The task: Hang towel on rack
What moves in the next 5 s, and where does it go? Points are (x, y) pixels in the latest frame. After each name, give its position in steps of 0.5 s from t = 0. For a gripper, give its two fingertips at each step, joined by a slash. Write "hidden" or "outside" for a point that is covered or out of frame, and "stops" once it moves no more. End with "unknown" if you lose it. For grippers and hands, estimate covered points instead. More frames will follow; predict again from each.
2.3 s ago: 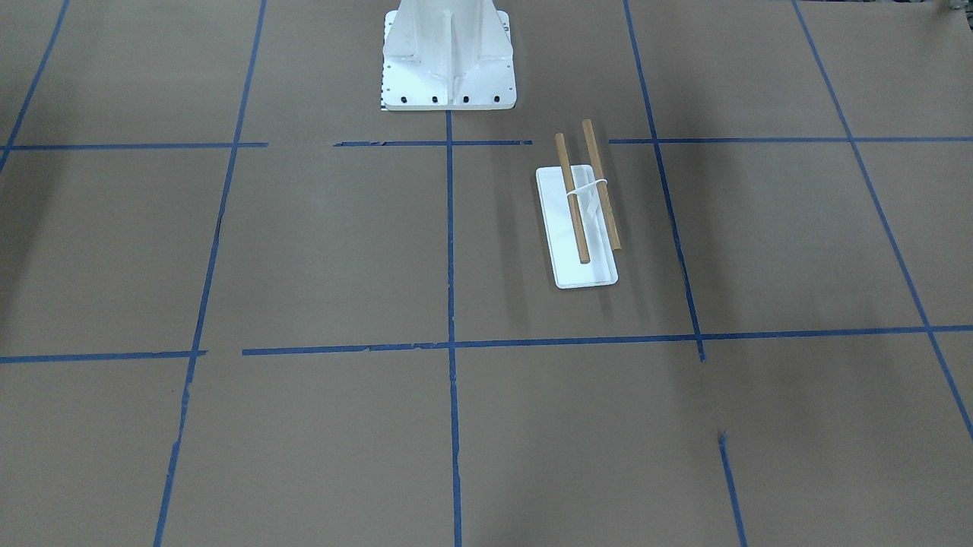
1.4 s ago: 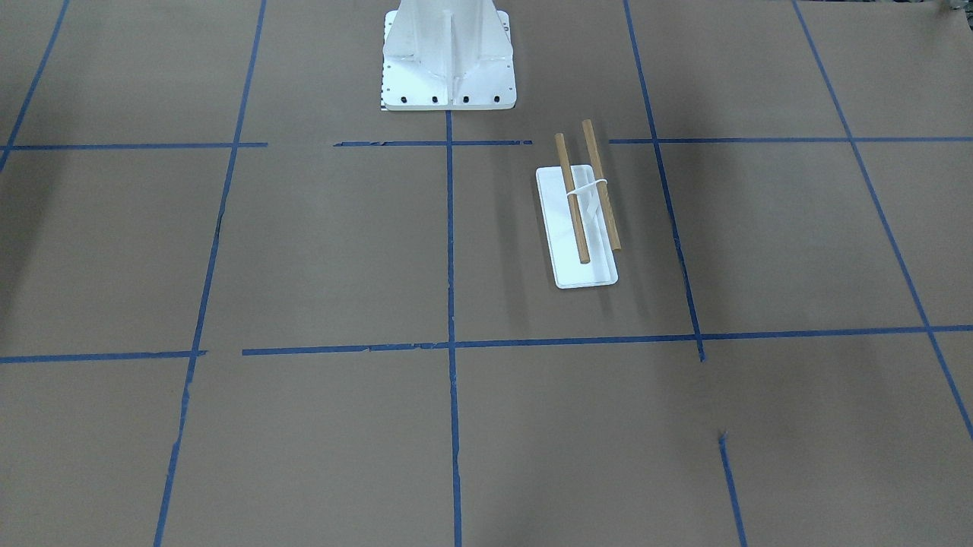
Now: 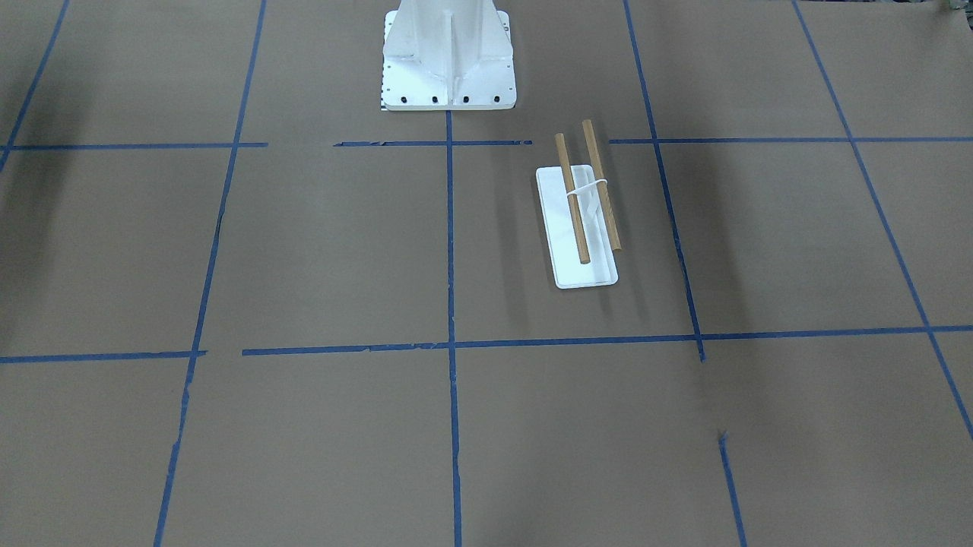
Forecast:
purple towel: hidden hidden hidden hidden hidden hidden hidden hidden hidden (50, 295) (116, 280)
robot's left gripper: outside outside outside outside outside outside outside outside outside/(922, 237) (870, 294)/(807, 257) (659, 266)/(597, 248)
robot's right gripper: outside outside outside outside outside outside outside outside outside (16, 257)/(14, 258) (60, 220)/(58, 221)

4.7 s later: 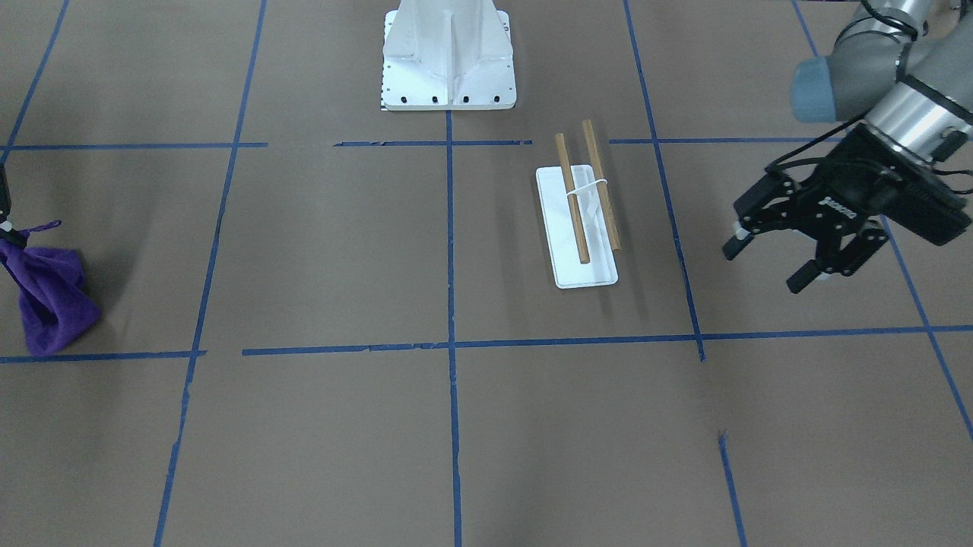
purple towel: (50, 295) (152, 272) (237, 258) (309, 249) (338, 236) (361, 222) (384, 208) (390, 203) (392, 199) (404, 210) (457, 223)
robot's left gripper: (796, 290)/(735, 258) (587, 248)/(525, 238) (444, 234)/(392, 239) (429, 230)/(389, 238) (440, 214)/(400, 224) (428, 190)/(390, 202) (428, 187)/(391, 198) (415, 187)/(397, 192) (415, 189)/(414, 189) (423, 186)/(423, 186) (470, 187)/(469, 187)
robot's right gripper: (26, 248)/(25, 249) (98, 206)/(96, 207) (232, 184)/(230, 186) (310, 168)/(308, 168) (336, 156)/(334, 157) (360, 130)/(359, 131) (370, 121)/(369, 122) (373, 116)/(371, 117) (373, 115)/(371, 116) (386, 101)/(362, 119) (365, 92)/(306, 132)

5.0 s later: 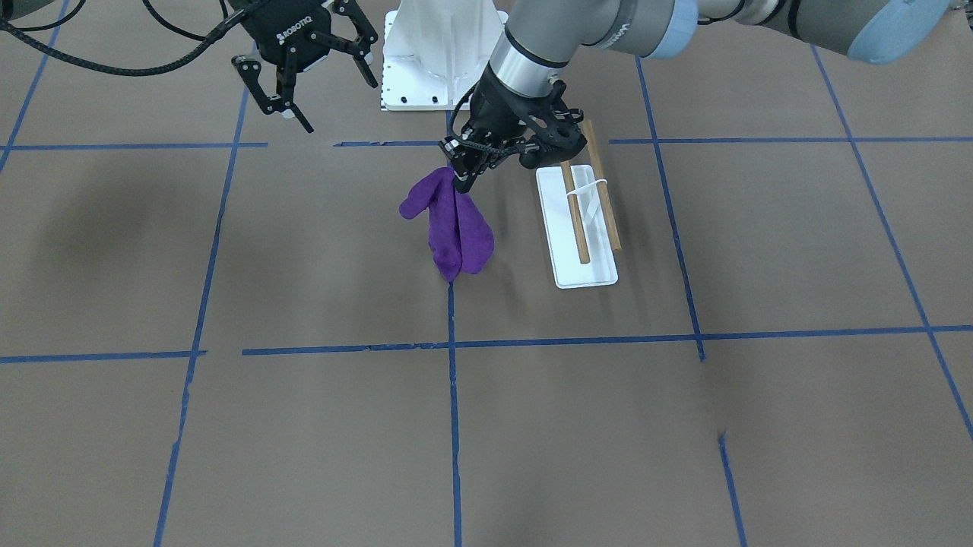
purple towel: (452, 223) (512, 223) (558, 228) (574, 219) (590, 210) stops
robot's left gripper: (463, 188)/(462, 188) (556, 193)/(555, 193) (629, 209)/(629, 209) (658, 218)/(658, 218) (663, 223)/(657, 221) (726, 238)/(671, 223) (881, 248)/(814, 234) outside outside outside outside
robot's right gripper: (369, 89)/(311, 130) (287, 146)/(221, 179) (168, 179)/(97, 214) (112, 188)/(37, 225) (98, 189)/(21, 224) (0, 186)/outside outside outside outside stops

